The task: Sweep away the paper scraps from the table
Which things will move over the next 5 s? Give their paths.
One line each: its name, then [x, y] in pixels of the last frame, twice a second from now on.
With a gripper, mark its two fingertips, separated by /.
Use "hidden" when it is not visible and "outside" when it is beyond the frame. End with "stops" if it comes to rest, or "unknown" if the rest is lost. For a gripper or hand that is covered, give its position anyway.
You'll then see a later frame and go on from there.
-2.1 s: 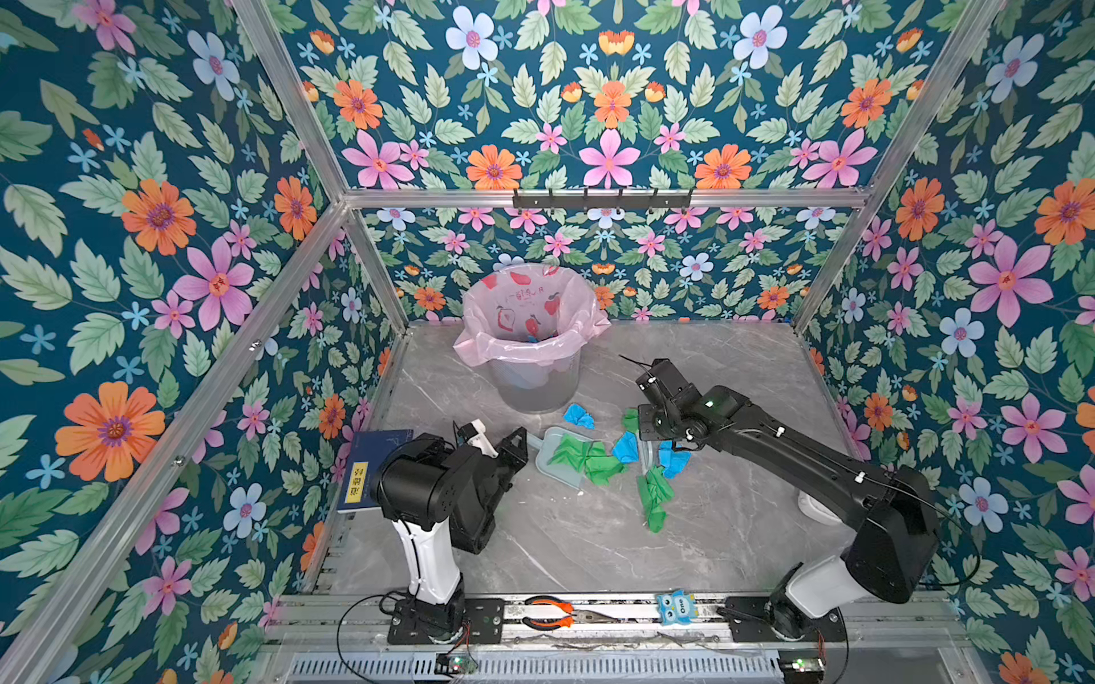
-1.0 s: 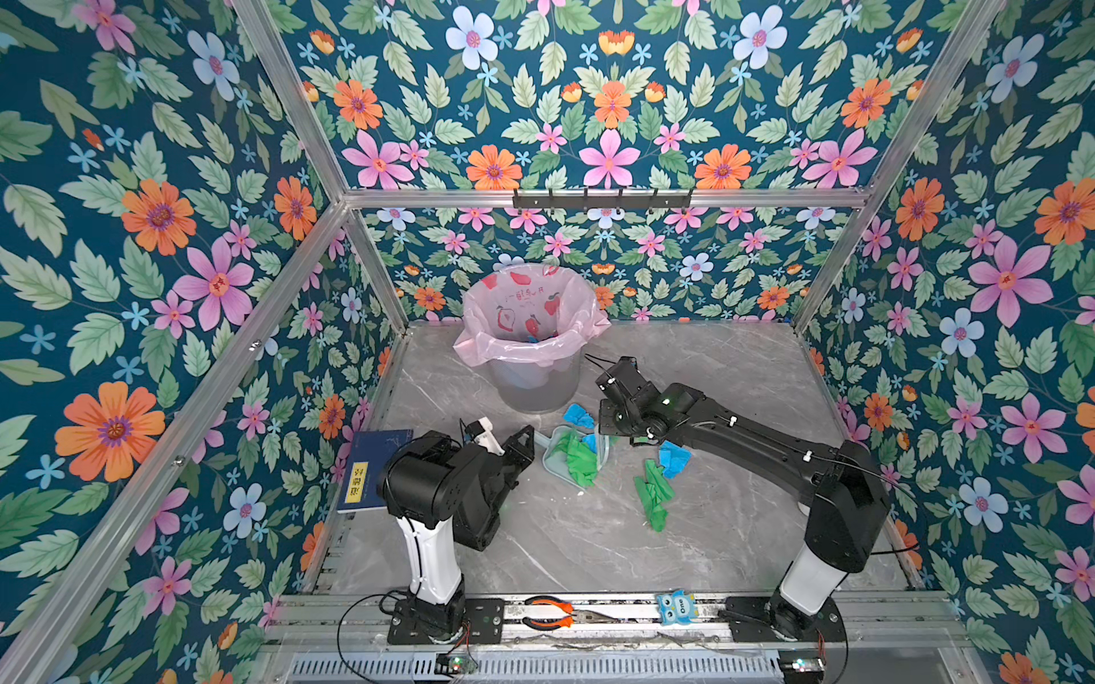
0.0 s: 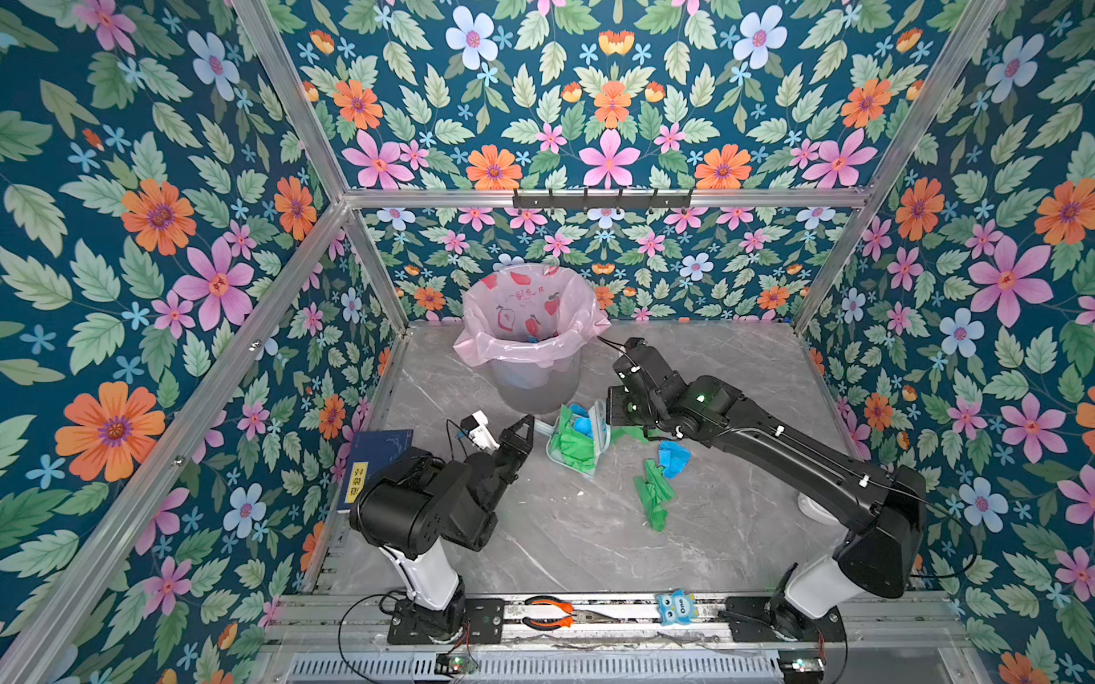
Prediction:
light blue dustpan: [568, 439] [569, 437] [569, 434] [554, 427] [550, 425] [552, 422] [552, 419] [550, 418] [549, 417] [548, 409] [541, 382]
small hand brush: [606, 424] [621, 411] [636, 398] [660, 392] [666, 394] [675, 394] stops
green paper scrap: [568, 433] [568, 428] [567, 424] [553, 419] [548, 418] [549, 414] [547, 410] [546, 409] [546, 409] [543, 400] [536, 372]
green paper scrap: [577, 448] [578, 445] [579, 443] [566, 438] [564, 437] [565, 432] [564, 429] [563, 428] [563, 427] [562, 419] [555, 392]
blue paper scrap: [583, 426] [590, 423] [595, 420] [582, 416] [576, 414] [578, 410] [578, 407] [577, 407] [577, 407] [577, 397] [572, 370]
robot's left gripper: [531, 419]/[532, 417] [530, 412]/[531, 411] [525, 415]/[525, 414] [505, 409]/[505, 407] [504, 421]/[505, 419] [505, 406]/[505, 404] [502, 403]/[502, 401] [499, 401]/[498, 399] [499, 401]/[499, 399] [496, 394]/[496, 392] [500, 370]/[500, 368]
robot's right gripper: [613, 403]/[614, 403] [628, 394]/[628, 394] [655, 379]/[655, 379] [678, 373]/[679, 373] [682, 377]/[683, 377] [697, 375]/[698, 375] stops

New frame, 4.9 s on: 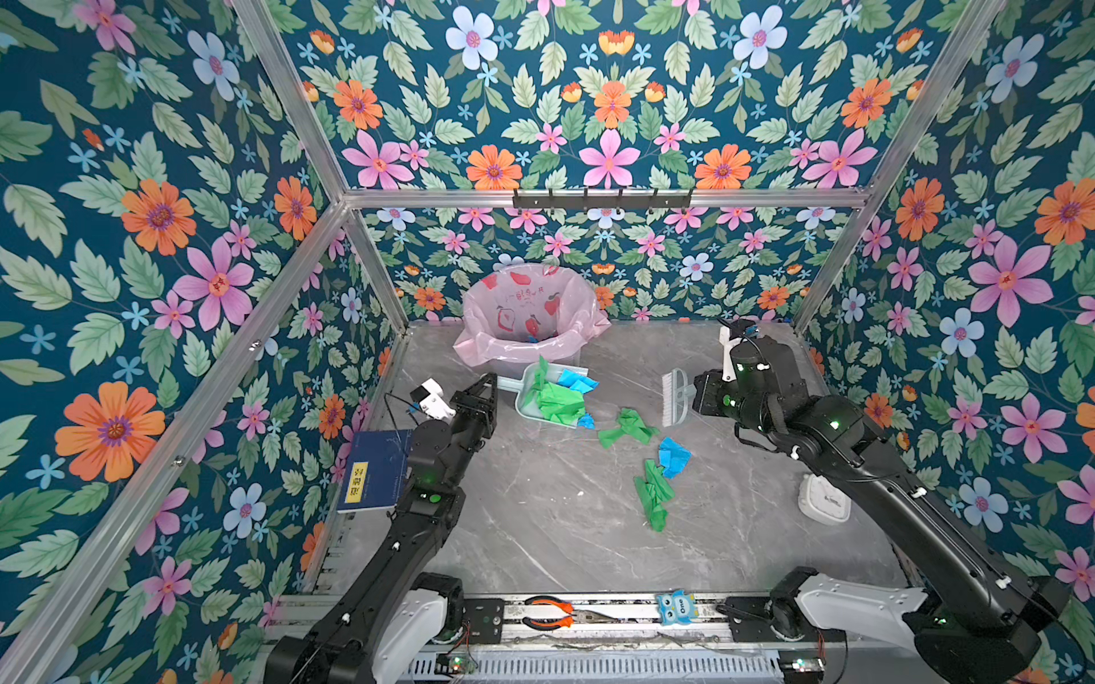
light blue dustpan: [546, 393] [529, 352] [515, 319] [507, 308] [510, 307] [527, 310] [544, 355] [565, 410] [585, 467] [594, 473] [601, 464]
small hand brush: [678, 397] [678, 391] [680, 389] [687, 394] [689, 398] [690, 402] [699, 405] [706, 414] [707, 435] [705, 452] [704, 463]
green paper scrap: [541, 383] [521, 343] [506, 312] [502, 304] [518, 312] [549, 325] stops
green paper scrap: [559, 404] [543, 360] [529, 325] [526, 315] [534, 318] hidden hidden hidden hidden hidden hidden
blue paper scrap: [577, 381] [559, 340] [541, 307] [534, 303] [546, 316] hidden hidden hidden hidden hidden hidden
robot's left gripper: [497, 377]/[496, 375] [486, 338]/[485, 336] [461, 309]/[460, 306] [449, 286]/[450, 283] [466, 279]/[468, 276] [494, 247]/[498, 245] [496, 254]/[500, 253] [536, 376]/[538, 375] [551, 439]/[553, 437] [564, 439]/[566, 438] [565, 435]/[567, 433]
robot's right gripper: [697, 380]/[697, 380] [695, 376]/[696, 376] [700, 371]/[701, 371] [707, 378]/[708, 378] [710, 382]/[710, 383] [706, 385]/[707, 385] [713, 377]/[714, 377] [716, 397]/[716, 397] [716, 421]/[717, 421] [714, 432]/[715, 432] [716, 435]/[717, 435]

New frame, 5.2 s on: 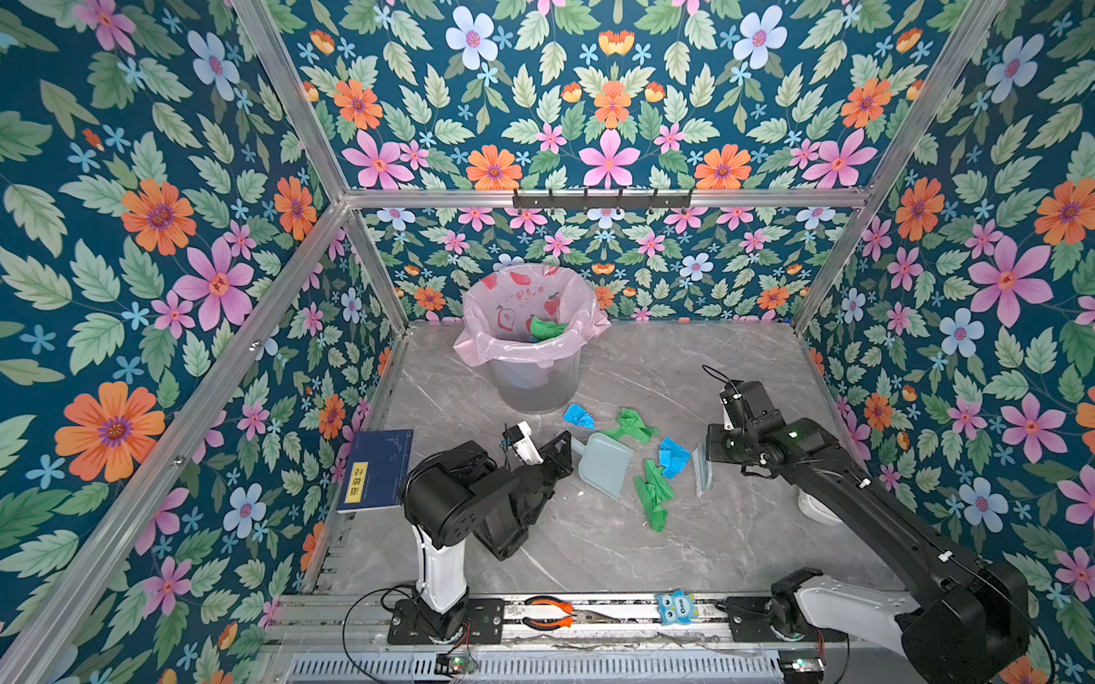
small hand brush: [703, 465] [678, 469] [662, 452] [675, 475] [665, 483] [645, 468] [658, 455] [685, 440] [664, 442] [644, 444] [642, 441]
green paper scrap: [654, 494] [650, 492] [637, 490] [633, 489] [627, 482] [613, 470] [601, 461] [592, 455] stops
blue paper scrap: [672, 457] [666, 453] [650, 448] [648, 447] [649, 447] [646, 443] [647, 442] [649, 446] [633, 461] [618, 477] [614, 487]
robot's left gripper: [566, 434]/[568, 434] [569, 436]/[571, 435] [569, 437]/[570, 436] [567, 439]/[569, 438] [567, 439]/[569, 438] [567, 442]/[568, 440] [548, 444]/[549, 442] [544, 439]/[546, 437] [549, 436]/[550, 435] stops
robot's right gripper: [713, 444]/[714, 444] [686, 450]/[687, 450] [665, 433]/[666, 433] [696, 453]/[696, 453] [680, 478]/[680, 478] [651, 448]/[651, 448] [670, 439]/[670, 439] [685, 414]/[685, 414] [662, 415]/[662, 415] [642, 422]/[642, 422] [650, 419]/[650, 419]

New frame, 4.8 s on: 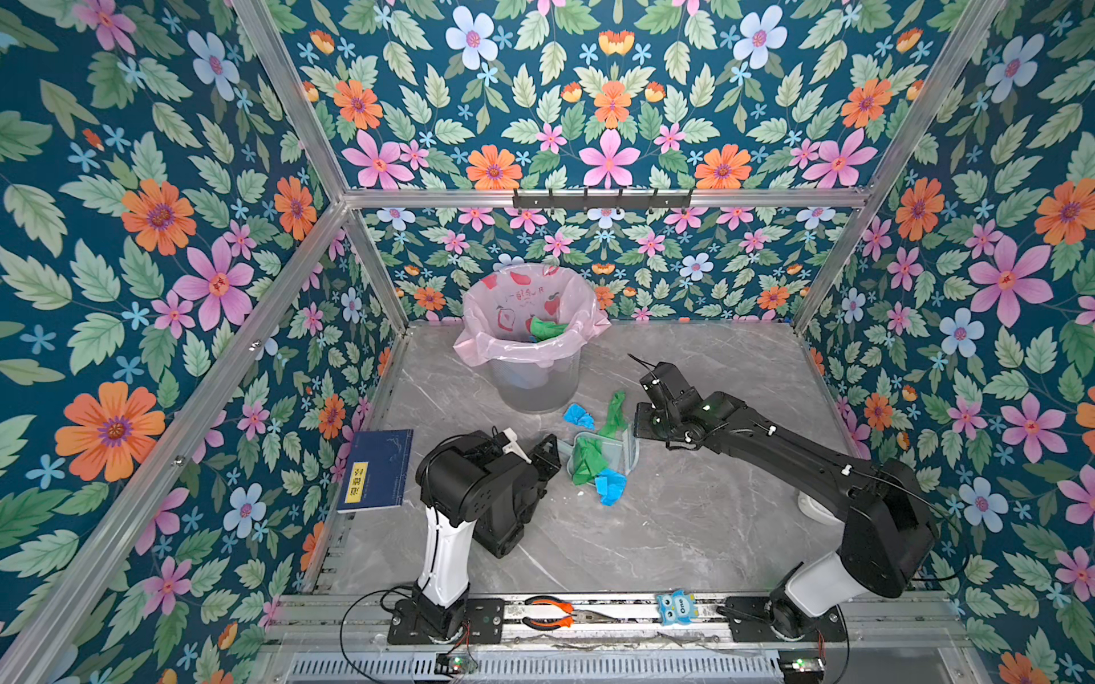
light blue dustpan: [589, 458] [596, 450] [603, 442] [607, 432] [592, 413] [557, 374] [520, 328] [506, 303] [524, 303] [526, 312] [541, 374]
small hand brush: [633, 445] [651, 437] [670, 430] [686, 422] [689, 415] [687, 410] [686, 409] [690, 407] [694, 407] [692, 411] [684, 417]
green paper scrap: [589, 458] [599, 450] [609, 441] [616, 431] [600, 413] [565, 374] [528, 328] [520, 305] [541, 312] [546, 320] [544, 323]
blue paper scrap: [609, 486] [620, 489] [631, 493] [640, 496] stops
robot's left gripper: [551, 439]/[553, 437] [557, 436]/[558, 435] [563, 427]/[563, 426] [561, 407]/[561, 406] [542, 391]/[542, 389] [508, 361]/[508, 358] [466, 316]/[466, 313] [462, 269]/[464, 266] [500, 254]/[503, 253] [486, 247]/[491, 246] [505, 332]/[508, 331]
robot's right gripper: [643, 423]/[644, 423] [658, 411]/[658, 411] [689, 406]/[690, 406] [700, 403]/[701, 403] [705, 396]/[706, 397] [704, 393]/[705, 393] [702, 392]/[703, 392] [706, 391]/[707, 392] [710, 391]/[710, 391] [720, 387]/[720, 387] [698, 398]/[699, 398]

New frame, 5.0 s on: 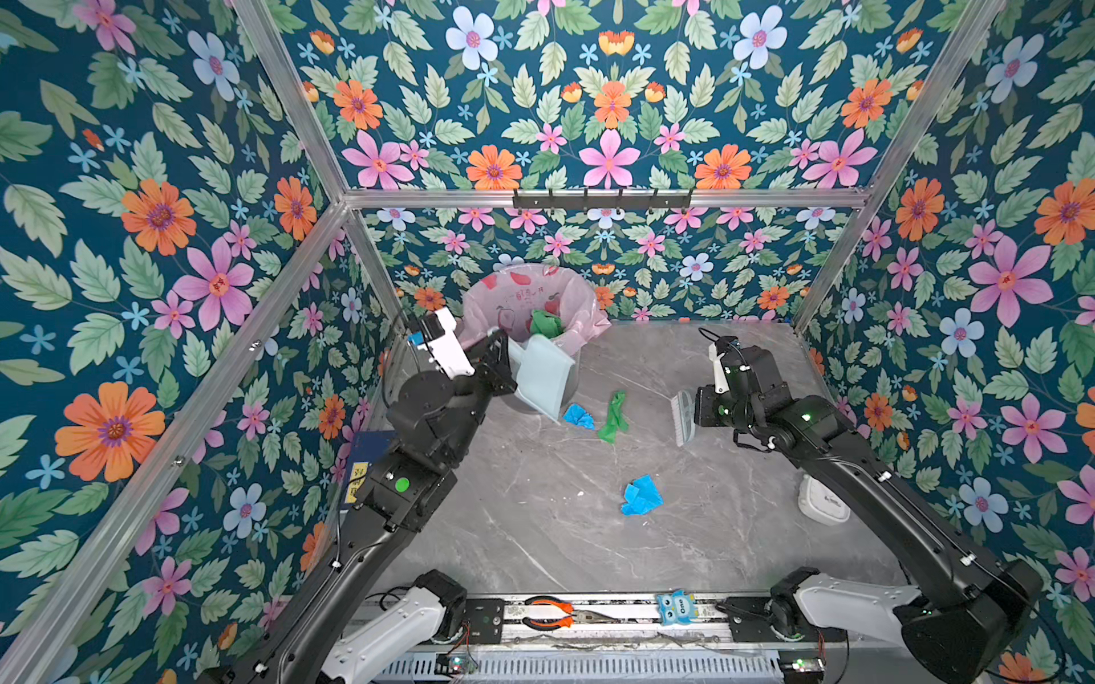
light blue dustpan: [541, 374] [555, 433] [564, 471] stops
small hand brush: [684, 417] [688, 457] [684, 483] [657, 481] [622, 466] [605, 450] [602, 432] [647, 403] [632, 391] [616, 411] [615, 435]
green paper scrap: [613, 416] [613, 416] [613, 416] [613, 416] [613, 416] [613, 416] [613, 416] [613, 416] [613, 416] [608, 428] [610, 447]
blue paper scrap: [640, 496] [640, 496] [640, 496] [628, 492] [609, 485] [605, 479] [602, 474] [602, 474] [602, 474] [602, 475] [600, 485]
robot's left gripper: [505, 332]/[508, 331] [521, 413]/[524, 412] [529, 443]/[531, 442] [530, 446]/[532, 445] [532, 448]/[533, 447] [531, 447]/[533, 446] [529, 446]/[530, 445] [521, 451]/[523, 449] stops
robot's right gripper: [698, 398]/[699, 398] [690, 428]/[691, 427] [693, 468]/[694, 468] [653, 454]/[653, 454] [625, 441]/[626, 441] [609, 433]/[610, 433] [616, 404]/[617, 404] [654, 383]/[655, 383] [630, 375]/[630, 375] [612, 396]/[612, 396] [616, 421]/[616, 421]

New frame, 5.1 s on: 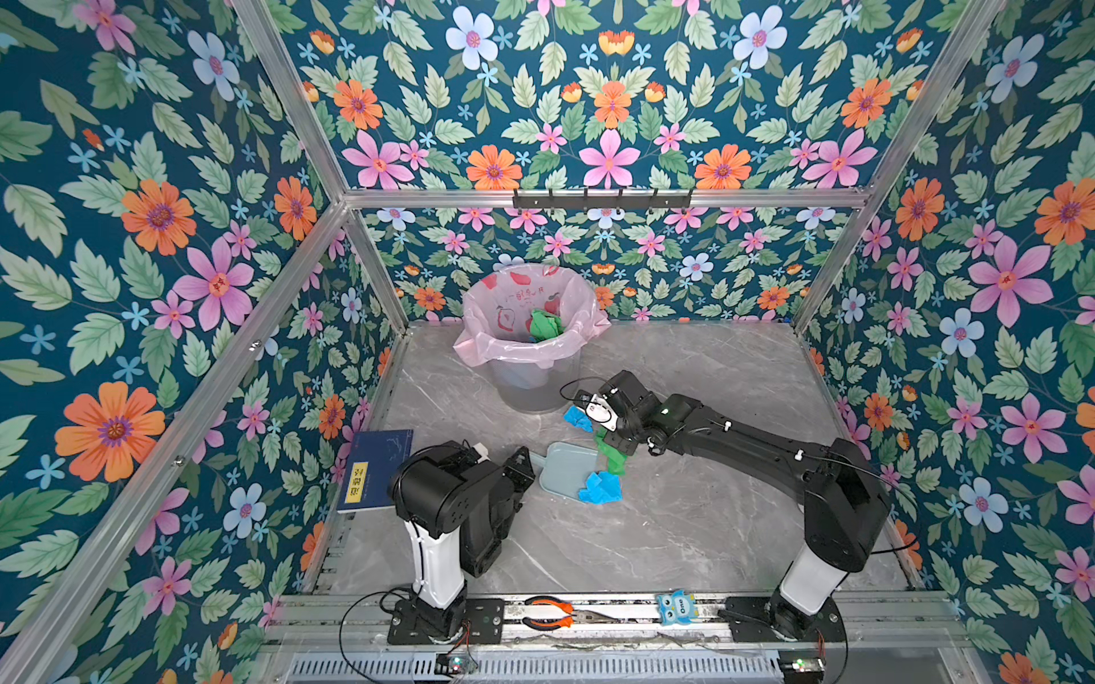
small hand brush: [616, 439] [623, 437] [612, 432] [594, 443] [586, 440] [637, 465] [624, 486] [592, 481] [585, 458] [595, 450] [616, 465]
green paper scrap: [611, 451] [613, 451] [609, 453] [589, 459] [578, 461] [573, 462] [574, 464] [557, 466] [552, 465] [558, 462] [568, 460]
blue paper scrap: [599, 487] [603, 486] [603, 487] [596, 495] [595, 498] [595, 498] [594, 500] [573, 491] [570, 485] stops
robot's right gripper: [614, 424]/[614, 424] [634, 427]/[634, 426] [627, 415]/[627, 415] [601, 428]/[602, 428] [576, 421]/[576, 421] [634, 437]/[635, 437] [634, 465]/[635, 465] [595, 451]/[596, 451] [588, 429]/[588, 429] [596, 417]/[596, 417] [616, 437]/[617, 437]

